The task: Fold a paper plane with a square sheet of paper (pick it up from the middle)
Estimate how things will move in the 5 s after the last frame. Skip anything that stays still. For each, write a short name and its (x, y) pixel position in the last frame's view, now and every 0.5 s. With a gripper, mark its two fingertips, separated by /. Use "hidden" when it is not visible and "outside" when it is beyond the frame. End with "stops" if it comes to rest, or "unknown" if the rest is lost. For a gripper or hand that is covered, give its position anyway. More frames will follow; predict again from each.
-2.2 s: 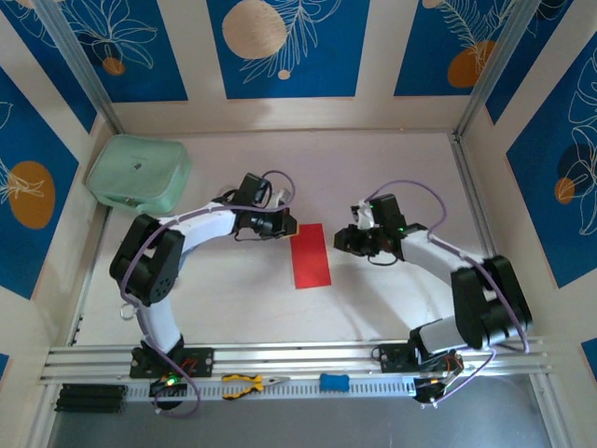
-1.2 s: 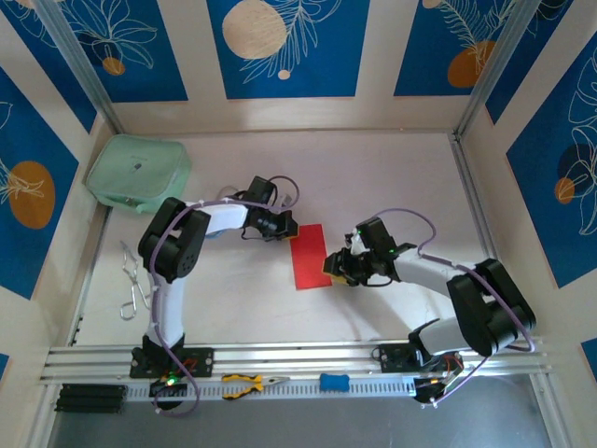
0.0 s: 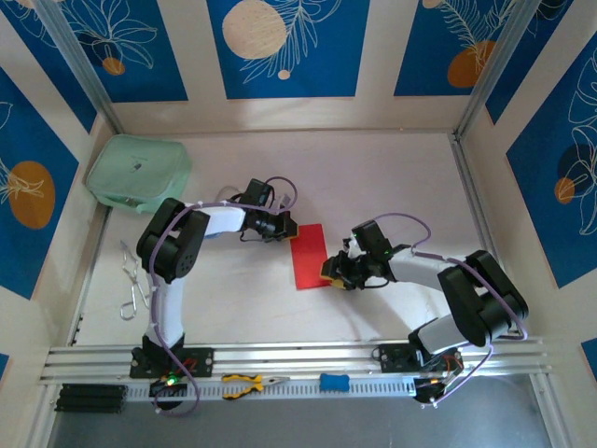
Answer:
robot's left gripper: (298, 236)/(299, 236) (299, 237)/(299, 236) (301, 236)/(302, 236) (298, 234)/(304, 232) (306, 254)/(315, 258) (318, 272)/(330, 287) (317, 269)/(329, 287) (319, 270)/(332, 291) (320, 272)/(326, 282) (322, 276)/(323, 277) (321, 267)/(321, 268)
robot's right gripper: (322, 275)/(331, 281) (318, 266)/(326, 272) (318, 257)/(323, 261) (323, 257)/(323, 257) (324, 255)/(325, 257) (323, 253)/(324, 255) (323, 253)/(325, 255) (323, 253)/(325, 255) (324, 254)/(325, 256) (325, 253)/(326, 255) (334, 246)/(339, 250)

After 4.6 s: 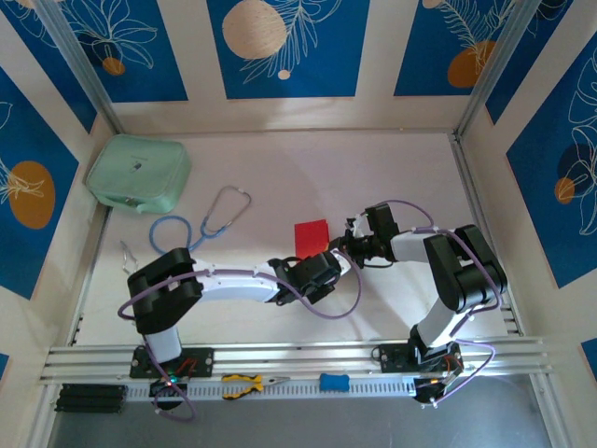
robot's left gripper: (322, 276)/(323, 277) (318, 264)/(319, 265) (322, 267)/(323, 267) (321, 268)/(323, 269) (320, 267)/(320, 268) (317, 270)/(317, 270) (313, 274)/(314, 274) (315, 272)/(315, 272) stops
robot's right gripper: (325, 253)/(326, 255) (337, 248)/(341, 251) (328, 268)/(328, 268) (326, 266)/(326, 266) (329, 267)/(330, 268) (342, 275)/(343, 276) (348, 278)/(349, 280) (348, 280)/(349, 281) (341, 273)/(342, 274) (327, 276)/(328, 277) (327, 276)/(327, 277)

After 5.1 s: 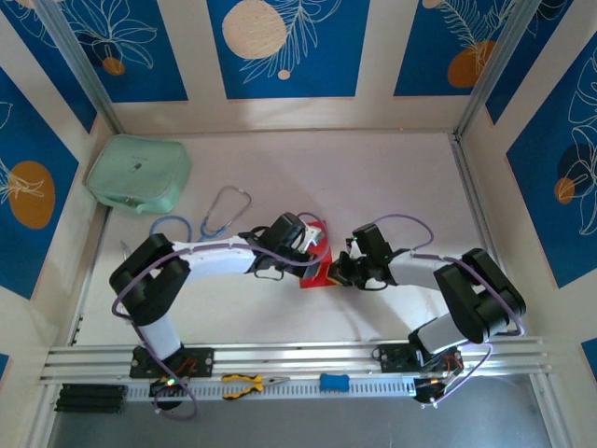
robot's left gripper: (316, 269)/(317, 269) (315, 264)/(316, 265) (309, 263)/(309, 263) stops

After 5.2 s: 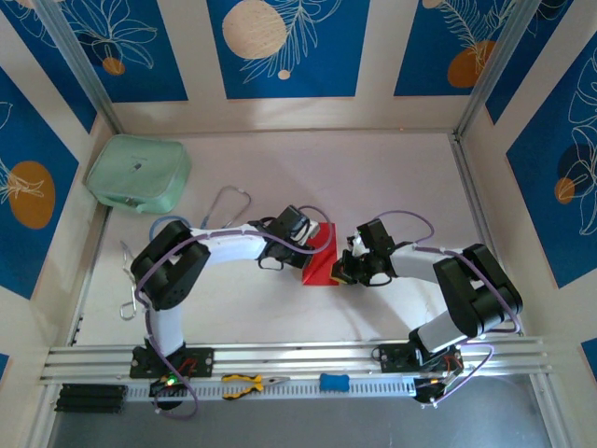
robot's right gripper: (332, 276)/(333, 277) (332, 276)/(333, 277) (332, 276)/(333, 277) (336, 267)/(336, 267) (340, 262)/(340, 263) (334, 264)/(334, 264) (323, 264)/(323, 265) (320, 262)/(321, 262) (322, 266)/(322, 266) (324, 257)/(324, 258) (331, 260)/(332, 260)

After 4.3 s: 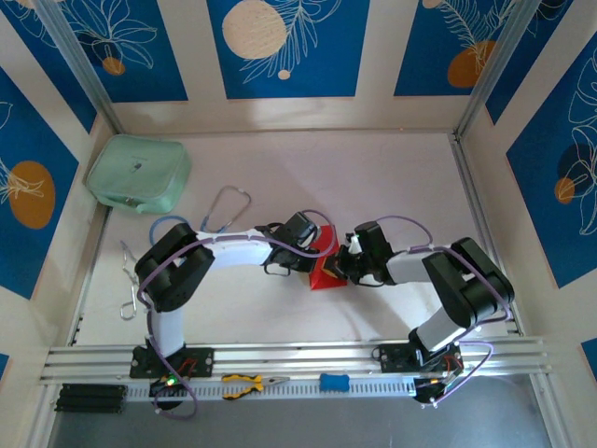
robot's left gripper: (311, 265)/(312, 266) (310, 265)/(311, 266) (310, 265)/(311, 266) (310, 265)/(311, 266) (310, 266)/(311, 266) (310, 266)/(311, 266) (307, 265)/(311, 266) (321, 260)/(322, 260) (327, 276)/(327, 276) (323, 281)/(324, 281) (318, 285)/(318, 286)
robot's right gripper: (324, 267)/(324, 267) (329, 260)/(329, 260) (331, 251)/(332, 252) (336, 253)/(336, 254) (339, 244)/(339, 245) (326, 257)/(327, 258) stops

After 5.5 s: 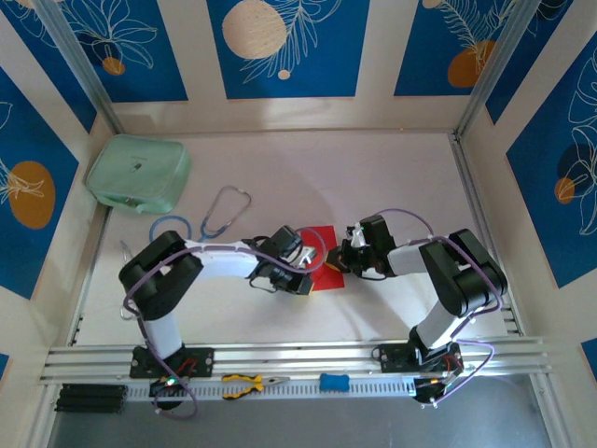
robot's left gripper: (309, 292)/(310, 292) (318, 276)/(319, 276) (316, 279)/(317, 279) (316, 279)/(316, 280) (316, 279)/(317, 279) (316, 279)/(316, 279) (316, 279)/(316, 279) (315, 279)/(315, 279) (327, 271)/(327, 272) (321, 278)/(322, 278) (310, 286)/(311, 286)
robot's right gripper: (326, 261)/(327, 261) (326, 261)/(327, 261) (326, 261)/(327, 261) (322, 265)/(322, 266) (328, 261)/(329, 261) (342, 252)/(342, 252) (332, 256)/(332, 257) stops

